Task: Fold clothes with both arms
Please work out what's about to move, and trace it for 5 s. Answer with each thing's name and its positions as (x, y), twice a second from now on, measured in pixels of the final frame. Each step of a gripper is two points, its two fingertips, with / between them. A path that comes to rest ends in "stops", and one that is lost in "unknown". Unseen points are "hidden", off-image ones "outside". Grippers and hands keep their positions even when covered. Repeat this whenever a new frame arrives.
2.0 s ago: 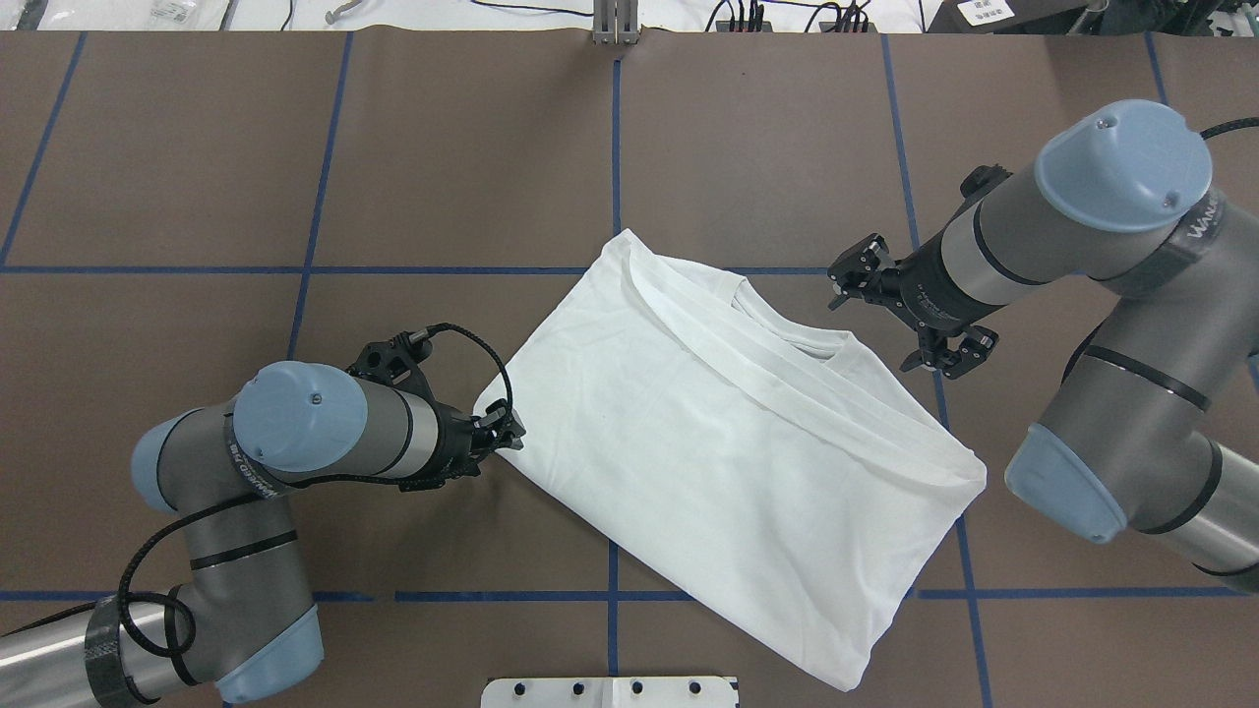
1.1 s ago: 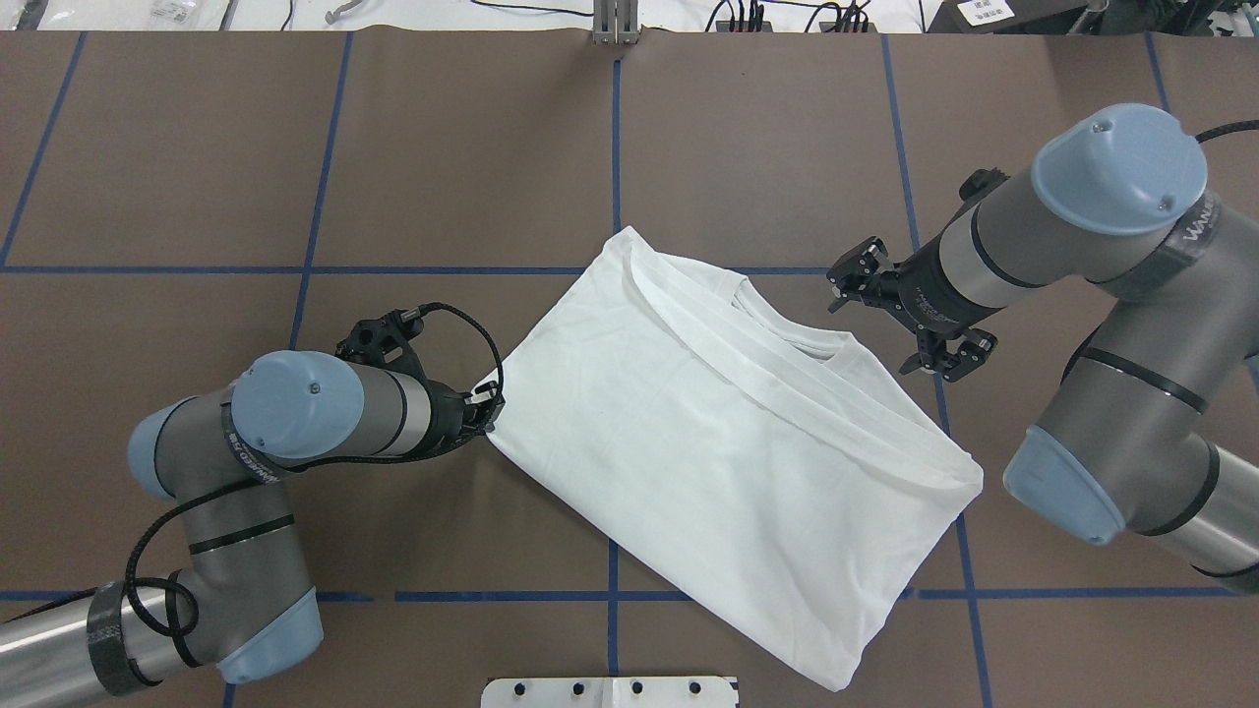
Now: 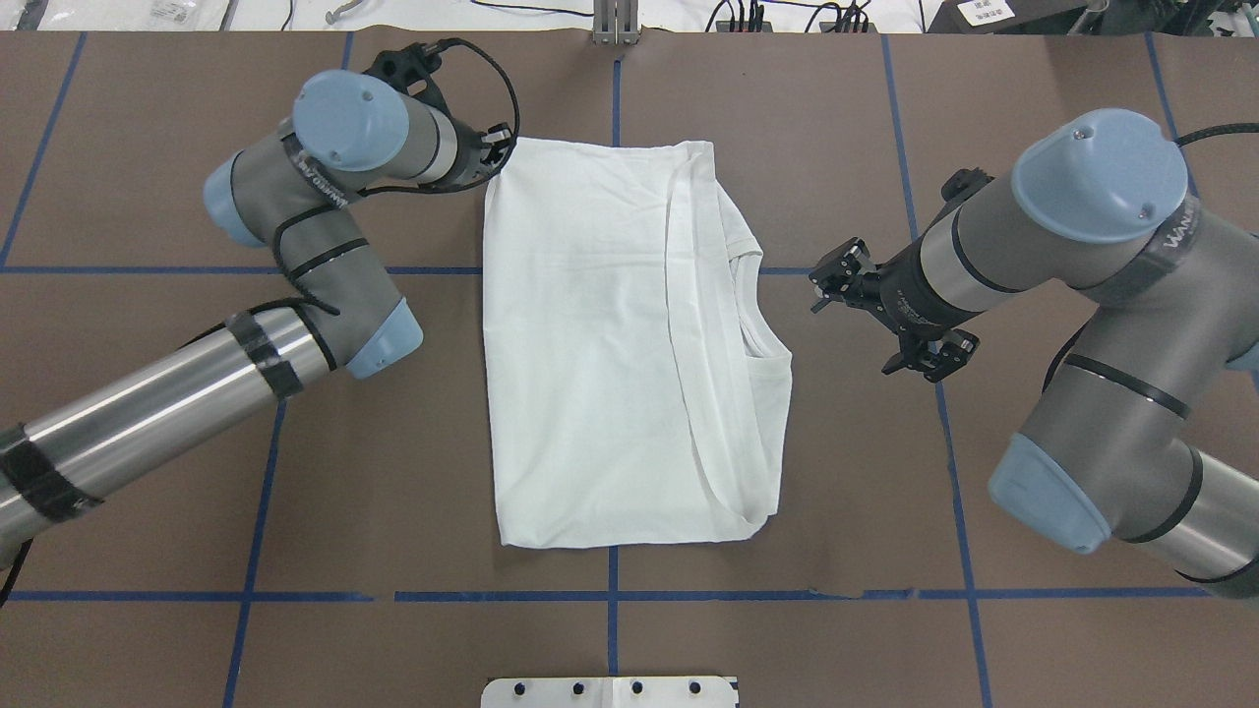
robot's left gripper: (496, 150)/(498, 149) (492, 125)/(518, 112) (430, 145)/(470, 123) (411, 151)/(450, 129) stops
robot's right gripper: (812, 311)/(877, 365) (772, 345)/(840, 394) (703, 412)/(774, 445) (675, 456)/(752, 463) (676, 480)/(751, 472) (715, 480)/(789, 466) (782, 492)/(861, 477) (733, 471)/(811, 494) (710, 454)/(765, 508) (709, 459)/(755, 513) (706, 466)/(742, 510)

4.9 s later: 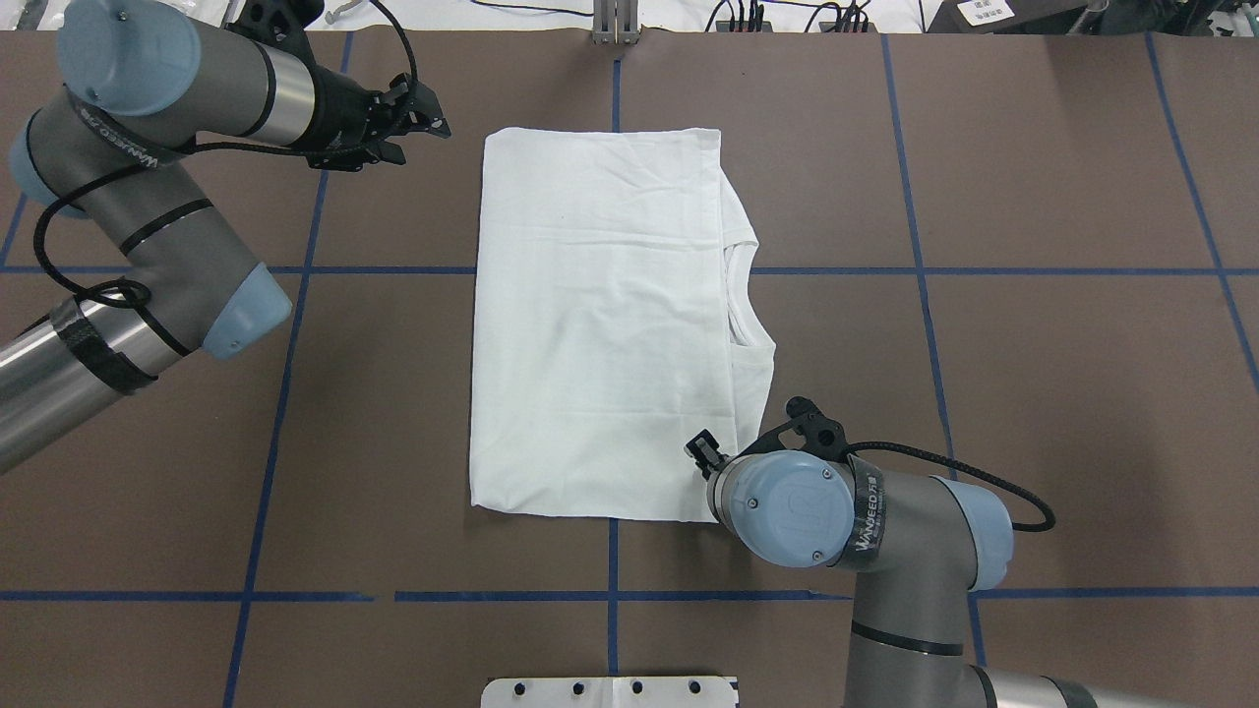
white T-shirt: (614, 328) (614, 328) (616, 331) (618, 333) (619, 334) (620, 334) (620, 335) (620, 337) (626, 374) (629, 413) (630, 429)
robot's left gripper: (405, 155)/(447, 131) (405, 155)/(446, 131) (407, 161)/(448, 136) (445, 296)/(483, 267) (471, 460)/(513, 434) (473, 497)/(513, 474) (470, 508)/(507, 486) (489, 506)/(496, 502) (504, 525)/(506, 524) (510, 598)/(513, 596) (516, 577)/(519, 575)
robot's right gripper: (706, 463)/(747, 512) (719, 489)/(723, 494) (720, 489)/(723, 493) (726, 489)/(730, 493) (727, 490)/(731, 495) (728, 491)/(731, 495) (727, 491)/(731, 495) (726, 490)/(730, 495) (730, 506)/(733, 510) (739, 589)/(743, 594) (765, 518)/(769, 524)

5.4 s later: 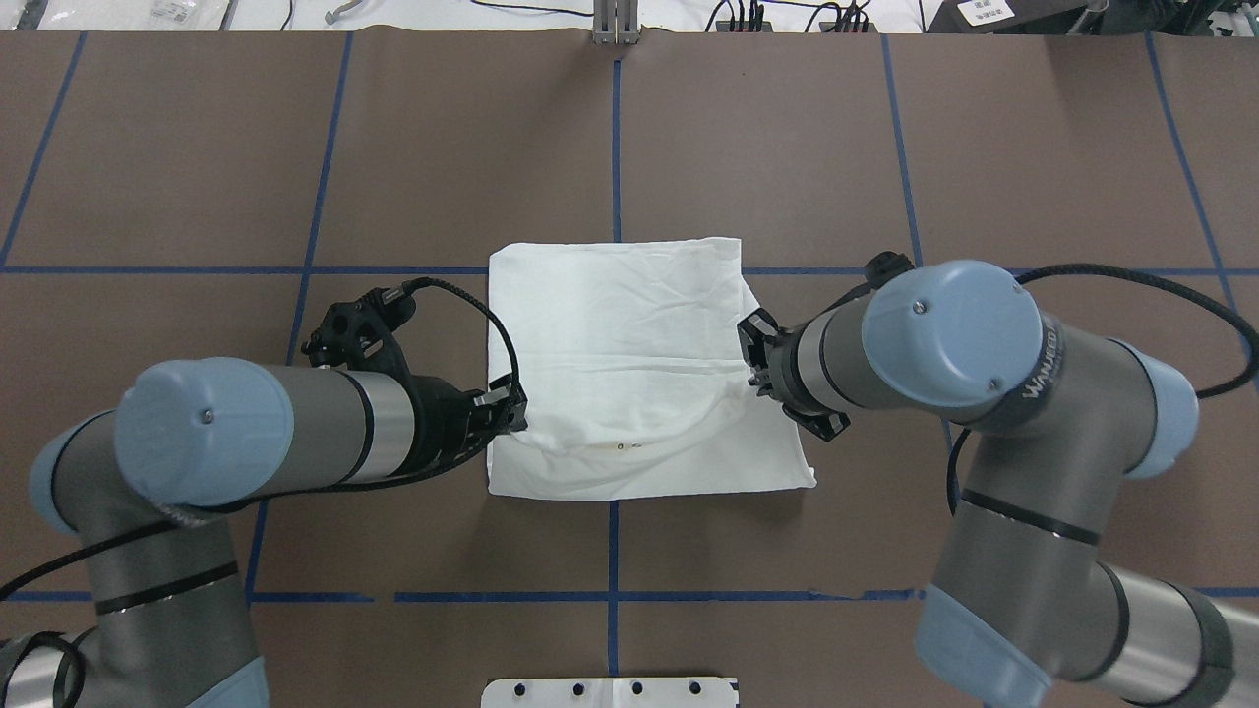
white T-shirt: (633, 374) (635, 351) stops
robot's left gripper: (517, 423)/(519, 422) (506, 304)/(509, 302) (436, 210)/(471, 193) (376, 170)/(419, 158) (222, 130)/(265, 133) (19, 115)/(62, 133) outside outside outside outside outside
robot's right gripper: (759, 384)/(762, 389) (750, 293)/(754, 297) (738, 189)/(780, 219) (803, 142)/(865, 176) (1001, 132)/(1072, 148) (1203, 137)/outside outside outside outside outside (1237, 219)/outside

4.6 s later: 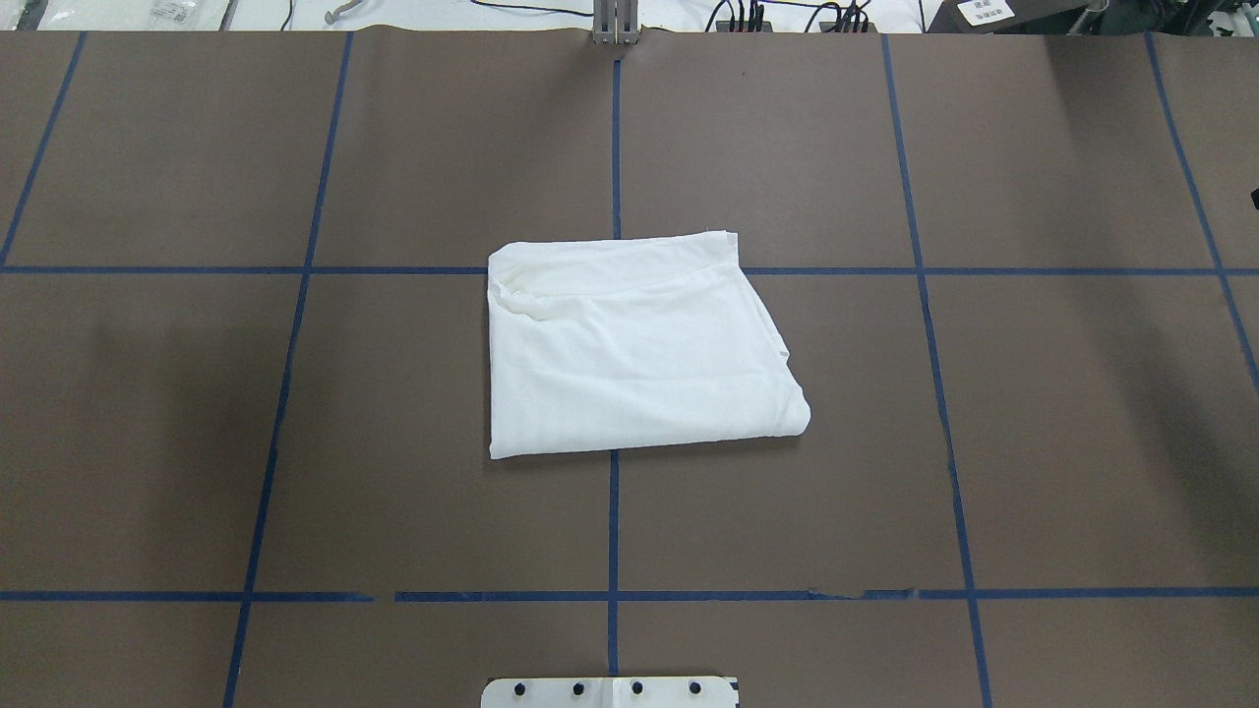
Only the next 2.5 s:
robot's right gripper: (1257, 203)/outside (1234, 223)/outside (1219, 232)/outside (1236, 217)/outside outside outside

